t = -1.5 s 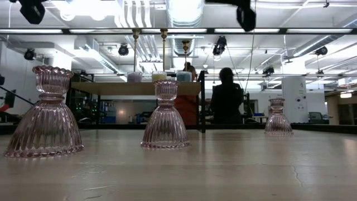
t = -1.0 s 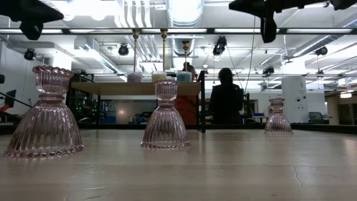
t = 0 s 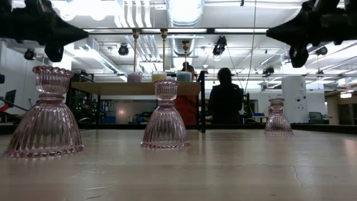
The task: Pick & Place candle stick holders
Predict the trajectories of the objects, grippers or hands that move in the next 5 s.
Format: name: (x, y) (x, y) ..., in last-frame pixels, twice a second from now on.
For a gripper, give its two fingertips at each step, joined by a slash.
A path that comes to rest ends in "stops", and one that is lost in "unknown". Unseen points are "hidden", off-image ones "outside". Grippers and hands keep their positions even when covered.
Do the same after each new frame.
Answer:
pink ribbed glass candlestick holder: (278, 117) (278, 117) (278, 117) (278, 117) (280, 117) (270, 113) (237, 81) (203, 65) (188, 62) (188, 65) (188, 66)
robot's left gripper: (90, 39)/(90, 38) (91, 68)/(91, 67) (90, 69)/(90, 69) stops
robot's right gripper: (266, 34)/(266, 34) (279, 55)/(279, 55) (281, 74)/(284, 77) (277, 92)/(278, 91) (277, 102)/(277, 101) (274, 105)/(274, 105) (240, 68)/(240, 68) (197, 44)/(197, 44) (190, 53)/(190, 53) (189, 55)/(189, 54) (190, 56)/(190, 56)

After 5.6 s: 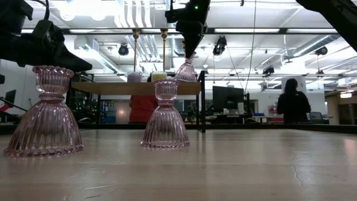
robot's right gripper: (187, 59)/(188, 59) (186, 60)/(187, 59) (183, 54)/(185, 53) (182, 55)/(184, 53) (180, 53)/(182, 52) (182, 35)/(183, 35) (195, 51)/(195, 51) (193, 58)/(193, 58) (194, 60)/(194, 60) (179, 24)/(179, 24) outside

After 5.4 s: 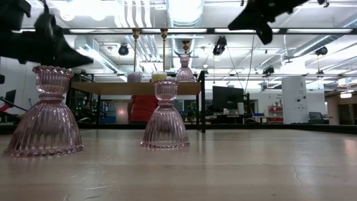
robot's left gripper: (91, 68)/(91, 67) (95, 29)/(94, 28) (100, 22)/(100, 21) (126, 23)/(126, 14) (162, 17)/(162, 8) (170, 29)/(169, 20) (166, 40)/(161, 31) (167, 71)/(163, 66) (166, 81)/(163, 78) (167, 82)/(167, 82) (172, 75)/(171, 75)
robot's right gripper: (227, 29)/(227, 29) (247, 42)/(247, 42) (259, 51)/(259, 51) (262, 62)/(262, 62) (264, 60)/(264, 60) (273, 51)/(272, 51) stops

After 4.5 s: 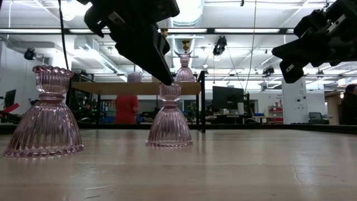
pink ribbed glass candlestick holder: (170, 115) (163, 115) (158, 115) (157, 114) (160, 109) (179, 112) (183, 114) stops
robot's left gripper: (167, 82)/(167, 82) (172, 75)/(171, 75) (161, 87)/(156, 85) (156, 92)/(155, 92) (153, 75)/(153, 75) (157, 68)/(157, 68) (162, 62)/(162, 60) (174, 55)/(170, 51) (179, 50)/(173, 46) (183, 82)/(178, 83) (180, 91)/(179, 91)

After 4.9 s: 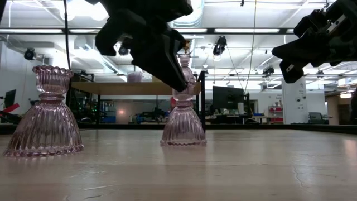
pink ribbed glass candlestick holder: (184, 114) (184, 113) (189, 111) (210, 112) (212, 113) (212, 113) (211, 114) (209, 110) (192, 88) (165, 48) (157, 58)
robot's left gripper: (179, 90)/(178, 91) (175, 81)/(174, 81) (180, 67)/(180, 67) (172, 74)/(172, 74) (189, 79)/(189, 70) (198, 93)/(204, 82) (211, 98)/(218, 87) (222, 99)/(228, 92) (205, 79)/(210, 72) (170, 40)/(175, 35) (155, 56)/(160, 54)

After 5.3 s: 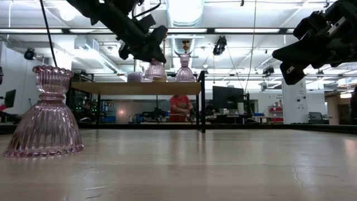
pink ribbed glass candlestick holder: (47, 112) (47, 112) (47, 112) (47, 112) (47, 112) (47, 112) (47, 112) (47, 112) (48, 112) (60, 113) (84, 113)
robot's left gripper: (158, 61)/(164, 59) (159, 66)/(165, 65) (158, 67)/(164, 65) (157, 67)/(164, 65) (155, 62)/(165, 60) (156, 48)/(165, 44) (125, 35)/(125, 24) (53, 47)/(33, 28) (36, 94)/(6, 76) (59, 111)/(41, 100) (80, 107)/(76, 97)

